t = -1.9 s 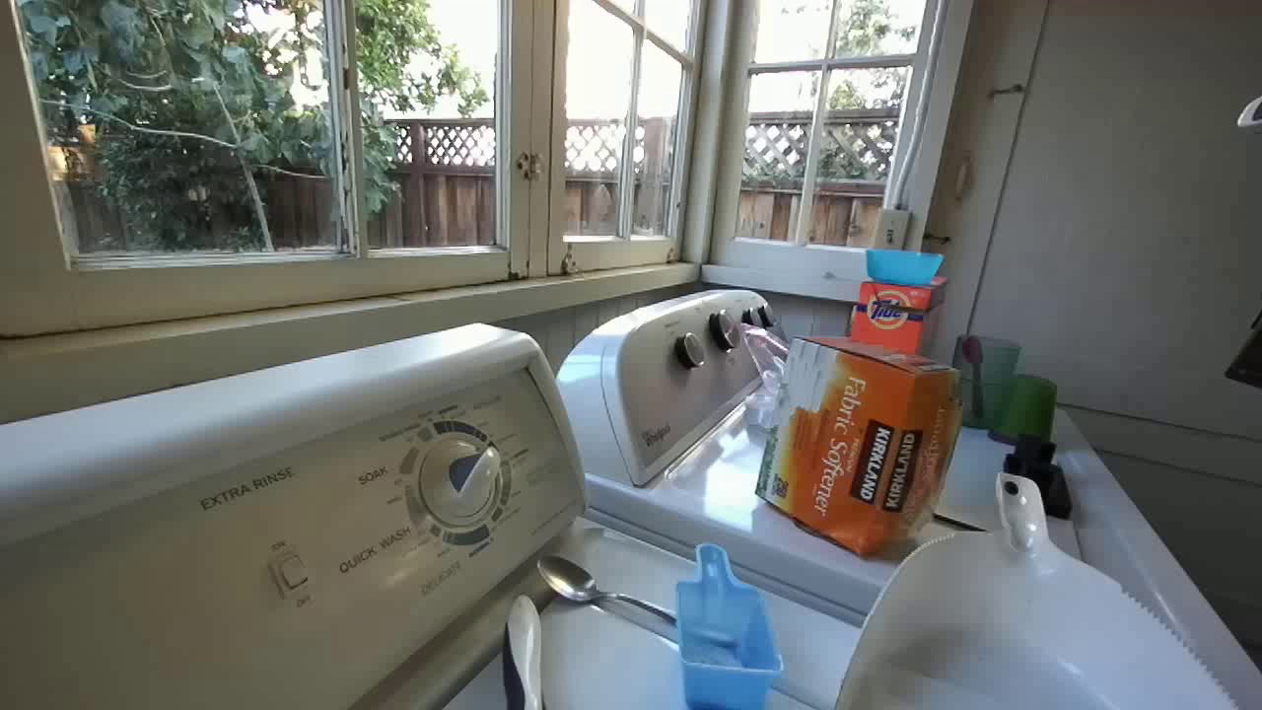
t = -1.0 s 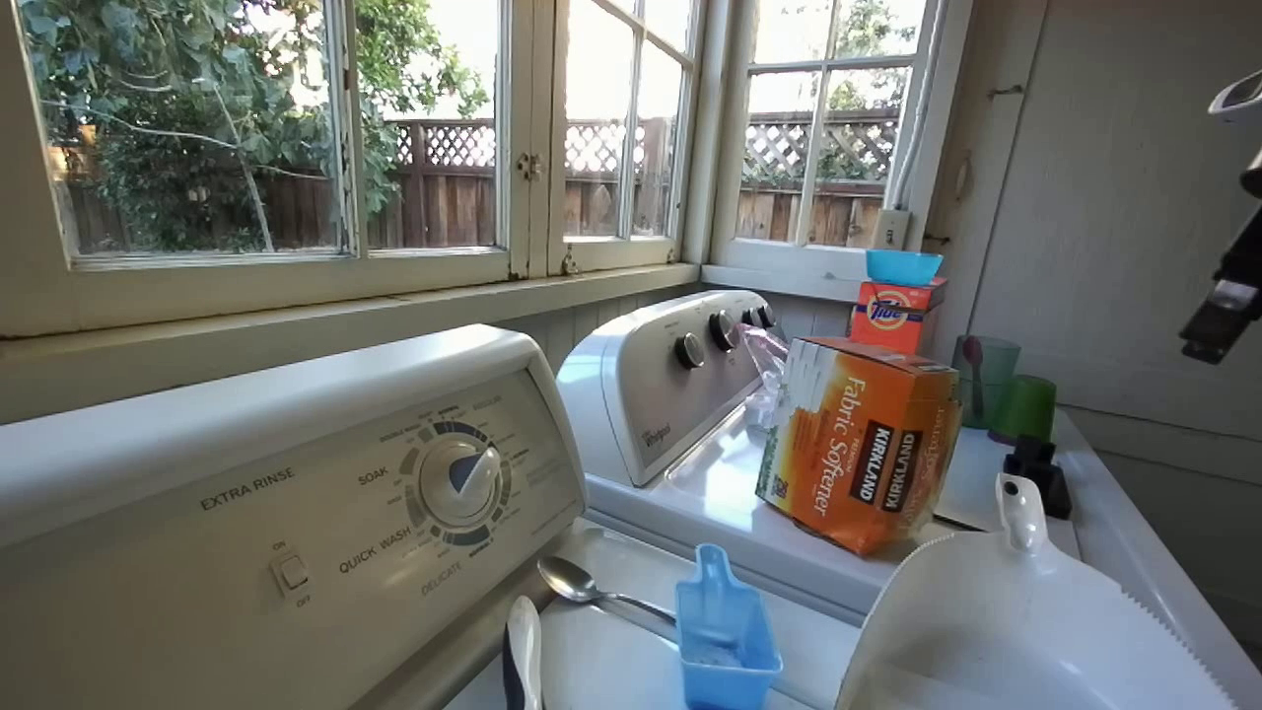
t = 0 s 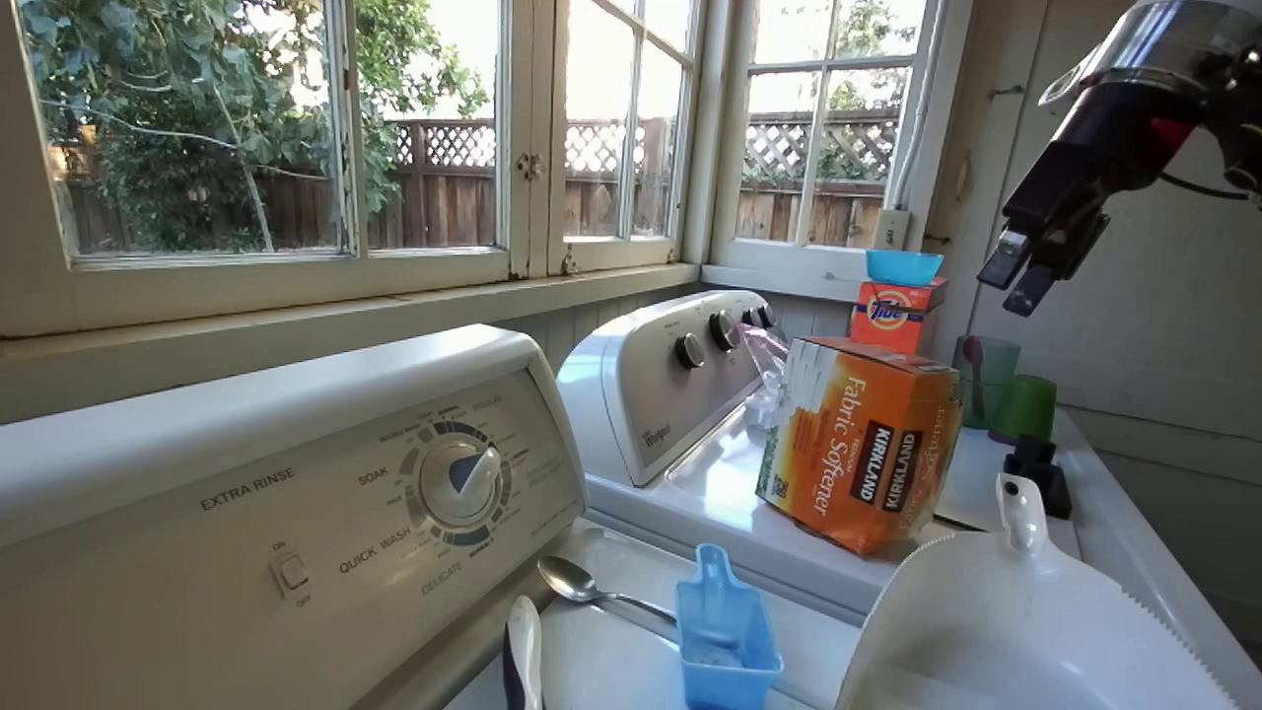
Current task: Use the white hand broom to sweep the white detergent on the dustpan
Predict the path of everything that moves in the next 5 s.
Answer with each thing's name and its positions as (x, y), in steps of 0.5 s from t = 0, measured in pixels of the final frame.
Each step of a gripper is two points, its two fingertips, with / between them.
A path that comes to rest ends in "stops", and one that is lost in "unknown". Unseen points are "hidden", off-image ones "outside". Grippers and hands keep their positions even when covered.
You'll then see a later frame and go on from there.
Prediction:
gripper: (1011, 314)/(989, 289) (1011, 314)/(989, 289) (965, 376)/(939, 353) (806, 446)/(717, 406) (799, 440)/(710, 399) (780, 468)/(685, 430) (710, 586)/(599, 587) (645, 605)/(534, 626) (609, 617)/(496, 645) (587, 643)/(488, 684) (547, 661)/(512, 679)

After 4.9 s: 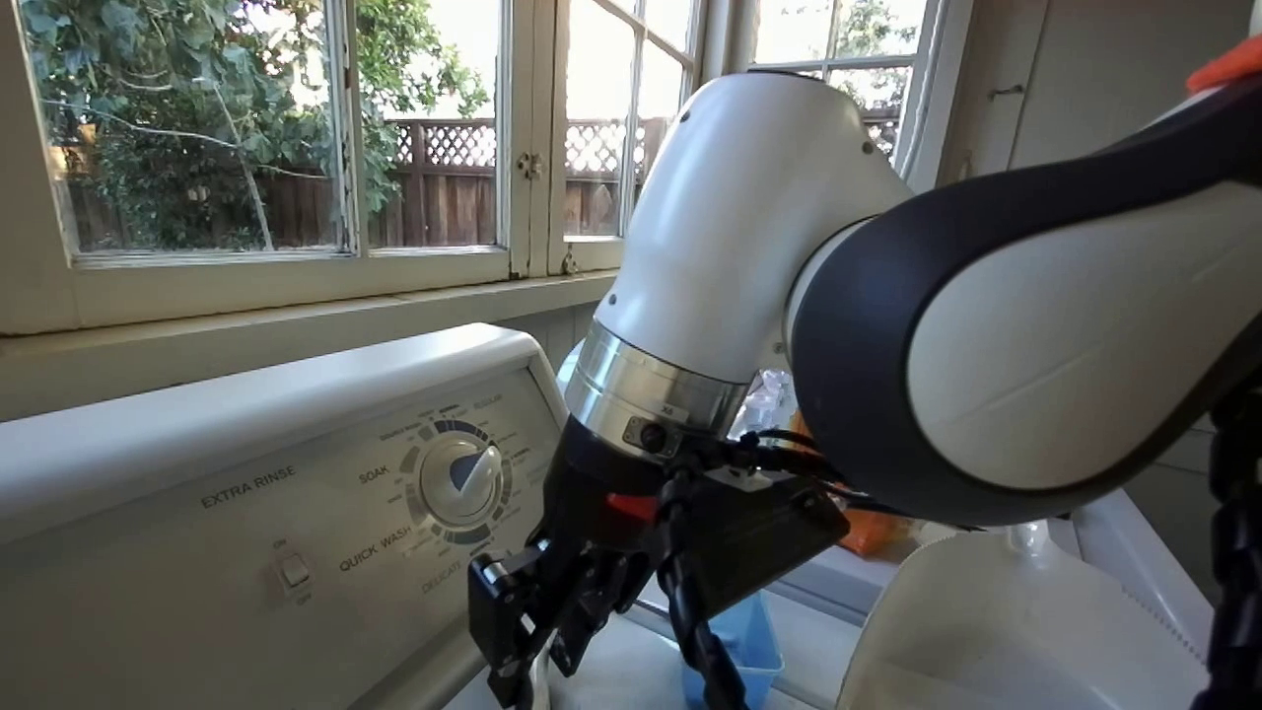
white hand broom with black bristles: (532, 663) (569, 672) (602, 677) (548, 673) (470, 671) (467, 671) (467, 671) (467, 671) (467, 671) (481, 678) hidden
gripper: (558, 659)/(507, 685) (548, 659)/(519, 674) (535, 628)/(503, 636) (535, 450)/(503, 439) (557, 429)/(526, 414) (593, 487)/(488, 442) (636, 569)/(505, 539) (639, 632)/(507, 650) (594, 679)/outside (561, 698)/outside outside

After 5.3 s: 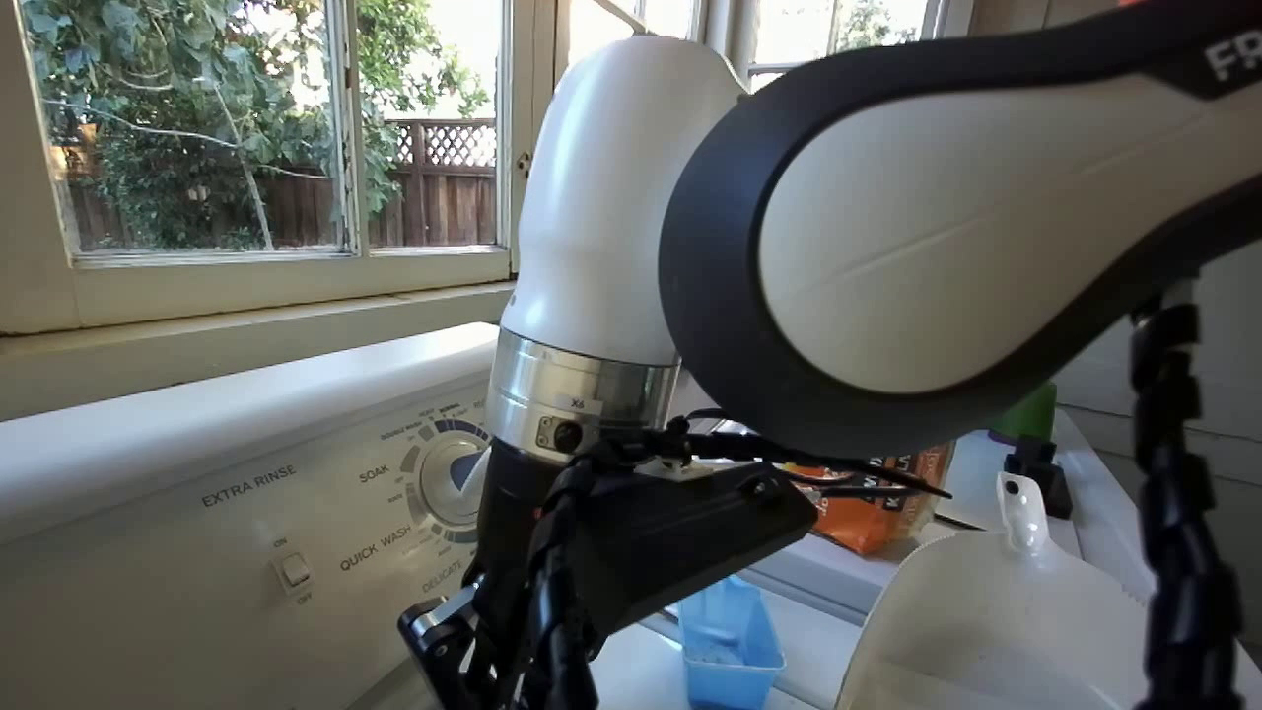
white hand broom with black bristles: hidden hidden (812, 454) (1019, 540) (1047, 560) (1039, 566) (1032, 575) (1015, 602) (927, 645) (940, 635) (1029, 605)
gripper: outside (540, 566)/(502, 578) (600, 453)/(566, 457) (764, 463)/(739, 478) (834, 403)/(815, 423) (843, 423)/(827, 448) (852, 432)/(835, 457) (892, 508)/(876, 540) (872, 591)/(853, 629) (889, 578)/(872, 615) (964, 557)/(959, 597)

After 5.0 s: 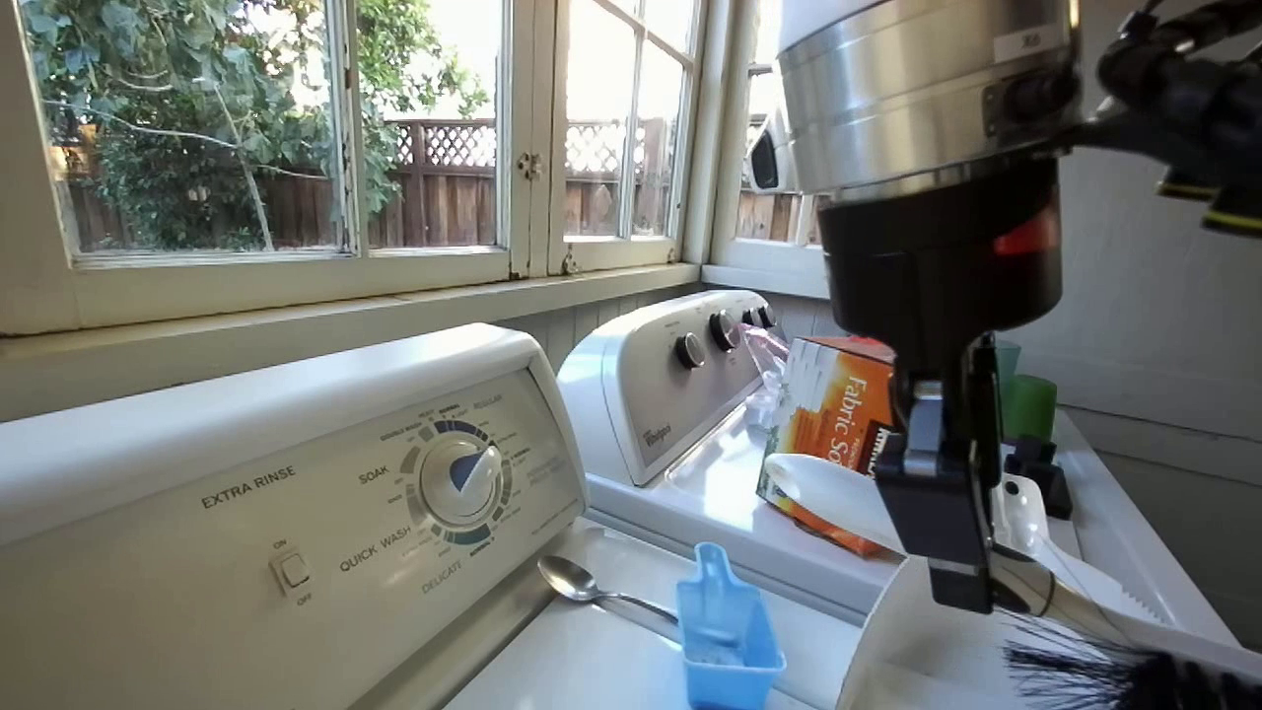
white hand broom with black bristles: (1029, 605) (1045, 601) (1067, 615) (1099, 600) (1114, 613) (1083, 617) (1063, 613) (1018, 630) hidden hidden hidden
gripper: (964, 557)/(959, 597) (996, 553)/(995, 594) (1070, 605)/(1068, 651) (1082, 576)/(1069, 616) (1132, 599)/(1114, 643) (1111, 618)/(1086, 658) (1091, 611)/(1064, 648) (1058, 611)/(1027, 644) (1068, 614)/(1034, 647) (1059, 632)/(1020, 662) (1033, 625)/(990, 648)

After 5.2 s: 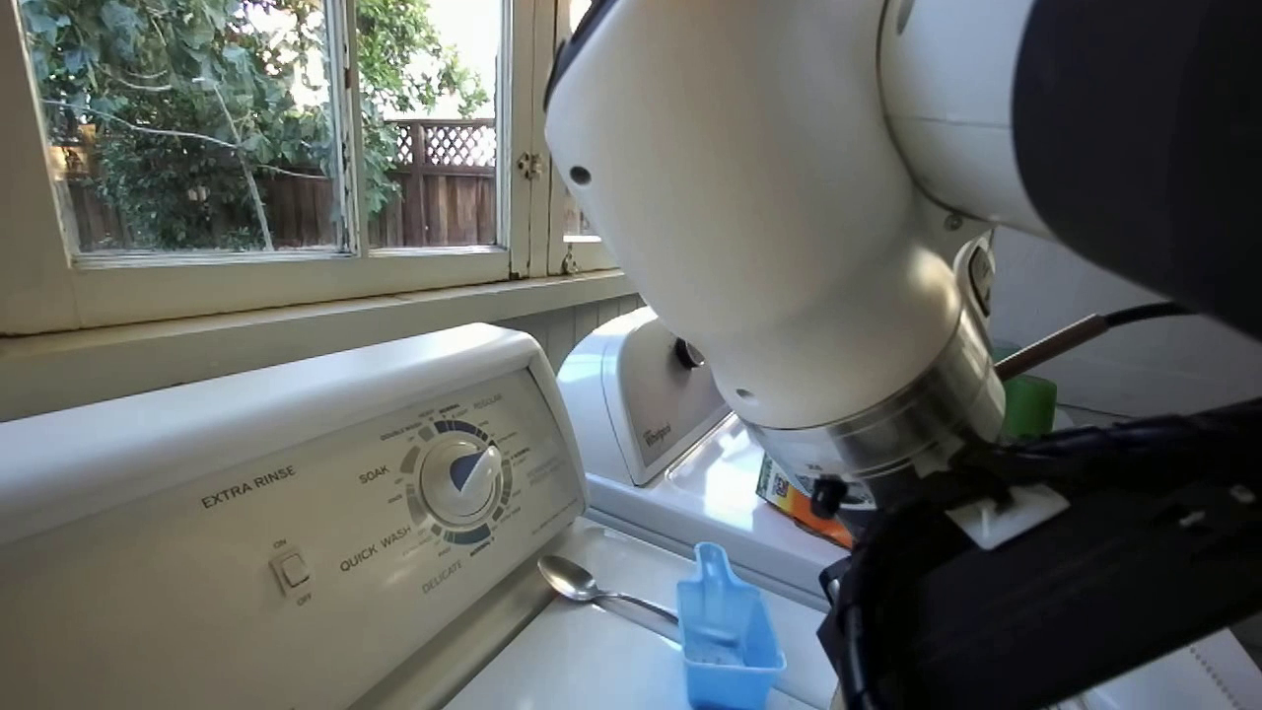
white hand broom with black bristles: hidden (1008, 668) (1045, 631) hidden hidden hidden hidden (1028, 674) (983, 669) (990, 638) (989, 606)
gripper: (1030, 616)/(985, 637) (1037, 608)/(989, 627) (1074, 573)/(1020, 595) (1129, 523)/(1076, 551) (1148, 575)/(1105, 609) (1129, 623)/(1090, 657) (1099, 635)/(1061, 666) (1039, 650)/(997, 675) (1011, 668)/(965, 687) (1007, 620)/(961, 639) (993, 509)/(947, 529)

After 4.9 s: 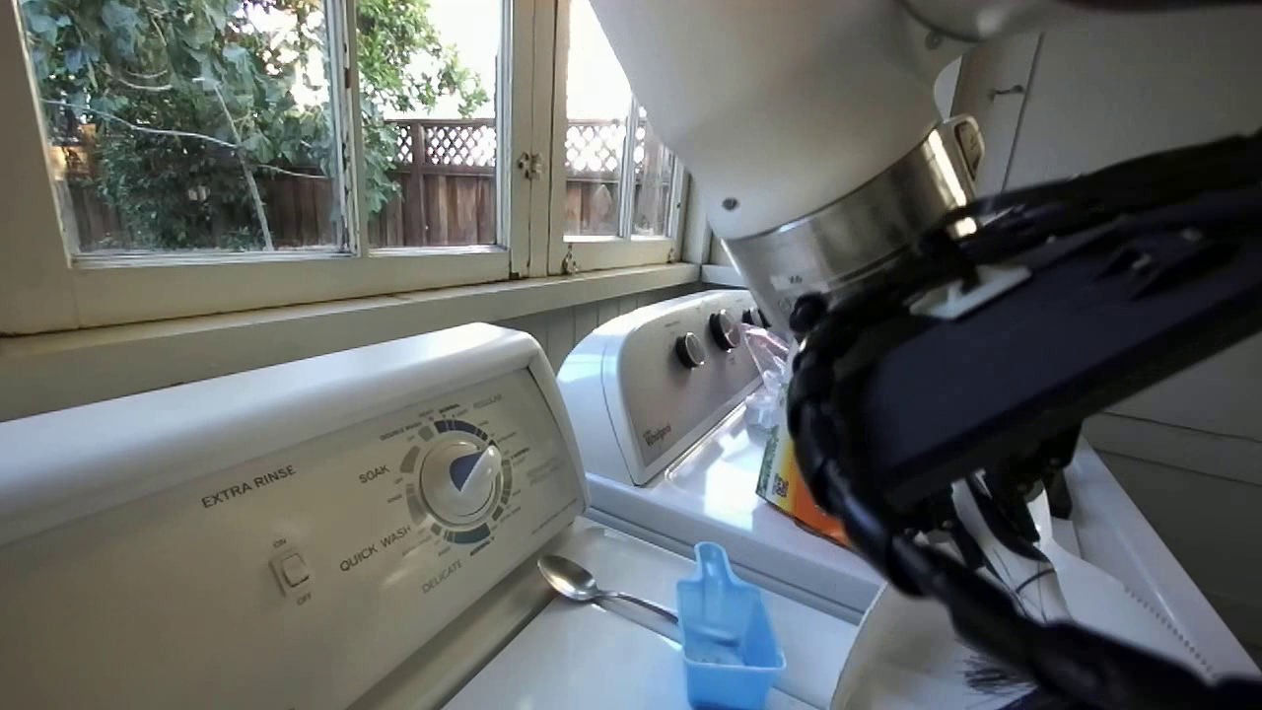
white hand broom with black bristles: (1021, 602) (900, 617) (793, 631) (771, 632) (731, 645) (769, 657) (807, 670) (838, 680) hidden hidden (923, 688)
gripper: (1016, 532)/(969, 553) (870, 493)/(831, 509) (768, 531)/(731, 548) (748, 527)/(711, 540) (719, 587)/(678, 602) (777, 676)/(741, 705) (929, 707)/outside outside outside outside (910, 652)/(885, 695)

